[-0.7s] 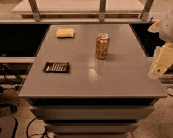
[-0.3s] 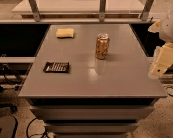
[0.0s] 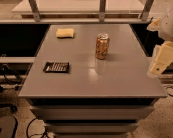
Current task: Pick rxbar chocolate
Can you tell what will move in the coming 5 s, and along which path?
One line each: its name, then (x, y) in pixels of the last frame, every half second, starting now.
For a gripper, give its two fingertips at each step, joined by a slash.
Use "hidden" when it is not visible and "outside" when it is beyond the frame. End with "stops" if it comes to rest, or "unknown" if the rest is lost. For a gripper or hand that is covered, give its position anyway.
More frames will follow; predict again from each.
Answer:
robot gripper: (152, 75)/(148, 29) (135, 71)/(127, 25) (115, 73)/(104, 28) (97, 76)/(84, 32) (85, 78)/(72, 34) (75, 73)/(65, 32) (65, 69)/(58, 33) (58, 73)/(54, 41) (56, 76)/(53, 46) (57, 79)/(55, 51) (59, 80)/(57, 54)

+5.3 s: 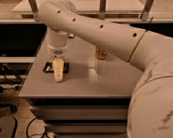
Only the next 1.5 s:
black rxbar chocolate bar: (56, 67) (57, 68) (57, 64) (57, 60)
robot gripper: (59, 80)/(57, 54) (57, 74)/(56, 61) (57, 69)/(56, 60) (57, 65)/(56, 56)

